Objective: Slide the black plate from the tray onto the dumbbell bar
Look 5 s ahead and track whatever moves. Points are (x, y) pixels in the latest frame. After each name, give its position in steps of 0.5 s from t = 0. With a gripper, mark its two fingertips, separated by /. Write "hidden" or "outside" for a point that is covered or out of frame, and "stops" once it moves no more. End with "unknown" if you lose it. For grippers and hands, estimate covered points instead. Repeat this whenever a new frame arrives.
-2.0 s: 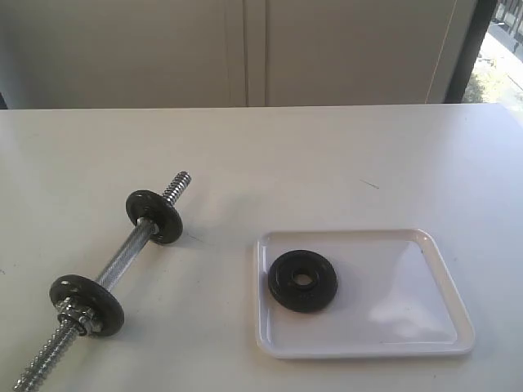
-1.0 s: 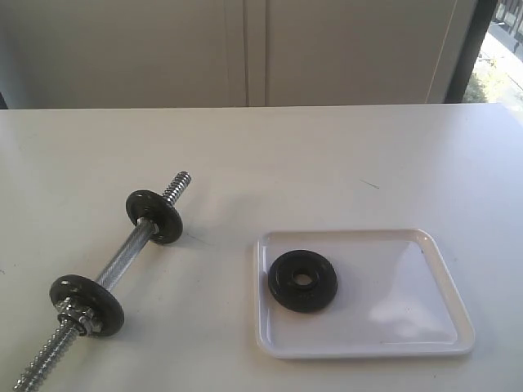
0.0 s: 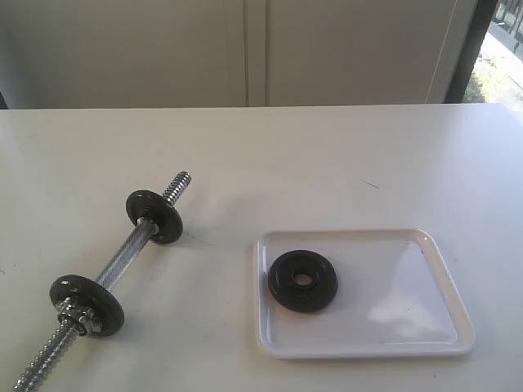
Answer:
robot's left gripper: outside outside outside outside outside outside (129, 220)/(132, 220) (105, 227)/(131, 233) (111, 239)/(159, 246) (115, 253)/(161, 260) (119, 253)/(157, 258)

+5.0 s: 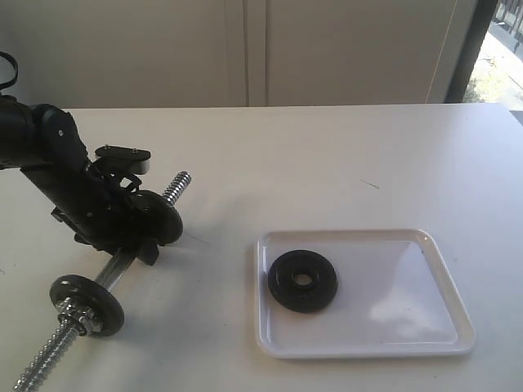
chrome dumbbell bar with plates: (119, 261) (119, 261) (119, 261) (119, 262) (113, 265) (105, 265) (111, 268) (113, 270) stops
robot's left gripper: (119, 253)/(157, 258) (119, 254)/(157, 260) (119, 254)/(157, 260) (121, 259)/(155, 265) (129, 261)/(151, 264) (117, 256)/(138, 262) (126, 260)/(146, 267) (127, 262)/(146, 269) (130, 265)/(149, 273) stops

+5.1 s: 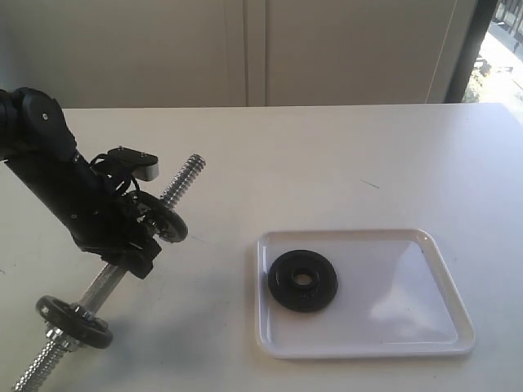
black weight plate: (302, 281) (302, 281) (302, 281) (302, 281) (302, 281) (302, 281) (302, 282) (317, 279) (326, 220) (283, 183) (262, 176)
chrome dumbbell bar with plates: (114, 270) (116, 267) (116, 266) (117, 264) (121, 251) (124, 240) (122, 251) (110, 277) (111, 284) (122, 285) (124, 287)
robot's left gripper: (131, 262)/(150, 270) (133, 257)/(152, 265) (133, 257)/(152, 265) (133, 257)/(152, 264) (138, 239)/(157, 246) (141, 225)/(160, 232) (139, 238)/(158, 245) (129, 273)/(145, 284) (132, 279)/(143, 293) (144, 281)/(154, 296) (149, 284)/(156, 300)
robot's right gripper: outside (447, 140)/(447, 140) (327, 236)/(327, 236) (271, 269)/(326, 223) (275, 296)/(330, 253) (273, 309)/(328, 266) (276, 313)/(328, 274) (283, 309)/(334, 270) (293, 228)/(346, 217) (252, 180)/(288, 199) (241, 165)/(271, 194)

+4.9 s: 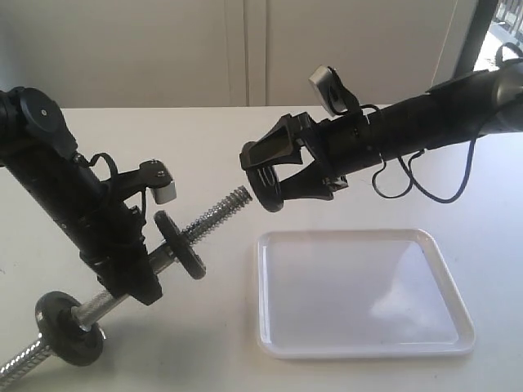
black weight plate: (262, 177) (258, 171) (248, 175) (247, 175) (253, 178) (261, 181) (250, 187) (249, 188) (245, 192) (241, 196) (237, 196)
robot's right gripper: (241, 165)/(272, 193) (238, 155)/(267, 188) (224, 161)/(255, 192) (223, 162)/(254, 193) (236, 159)/(268, 191) (238, 167)/(272, 200) (223, 173)/(259, 206) (220, 171)/(257, 201) (221, 177)/(259, 207) (212, 183)/(251, 211) (206, 186)/(247, 213)

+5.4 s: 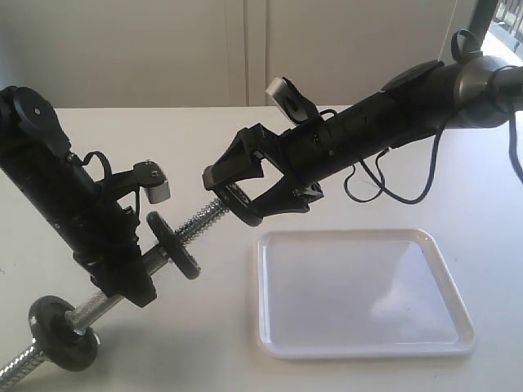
black weight plate: (233, 196) (232, 193) (232, 191) (232, 191) (232, 191) (233, 203) (235, 223) (224, 230) (205, 240) (201, 242) (201, 242)
chrome dumbbell bar with plates: (118, 290) (118, 289) (119, 288) (119, 288) (119, 288) (125, 291) (133, 294) stops
robot's left gripper: (146, 287)/(153, 303) (147, 286)/(154, 301) (149, 285)/(156, 300) (149, 285)/(156, 300) (148, 285)/(155, 301) (156, 288)/(162, 304) (160, 289)/(165, 306) (161, 283)/(167, 299) stops
robot's right gripper: (200, 186)/(242, 213) (199, 183)/(240, 211) (197, 179)/(239, 208) (197, 179)/(239, 208) (197, 179)/(239, 208) (188, 179)/(231, 210) (183, 168)/(224, 203) (194, 170)/(234, 203) (223, 154)/(259, 190) (247, 161)/(273, 187) (262, 174)/(262, 174)

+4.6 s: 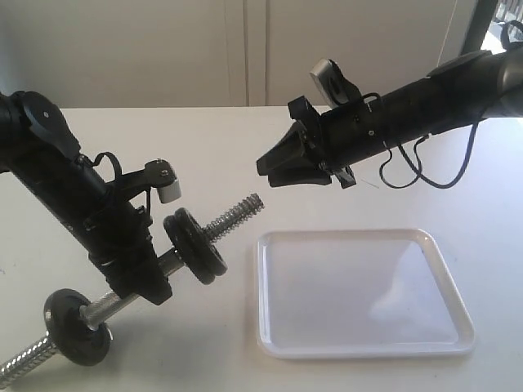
black weight plate: (201, 242) (201, 242) (202, 239) (205, 222) (205, 208) (223, 211) (232, 211) (221, 213) (214, 215) (215, 216) (218, 216)
chrome dumbbell bar with plates: (132, 290) (132, 290) (133, 287) (143, 272) (151, 264) (177, 266) (196, 264) (192, 265) (189, 269) (194, 270) (209, 271)
robot's left gripper: (160, 283)/(167, 299) (160, 283)/(167, 299) (161, 280)/(168, 296) (167, 264)/(180, 275) (175, 252)/(191, 260) (206, 264)/(224, 266) (218, 250)/(237, 247) (209, 259)/(229, 254) (203, 265)/(223, 258) (202, 267)/(223, 260) (202, 264)/(236, 253)
robot's right gripper: (257, 172)/(267, 182) (263, 169)/(263, 169) (284, 141)/(284, 141) (327, 141)/(327, 141) (337, 145)/(337, 145) stops

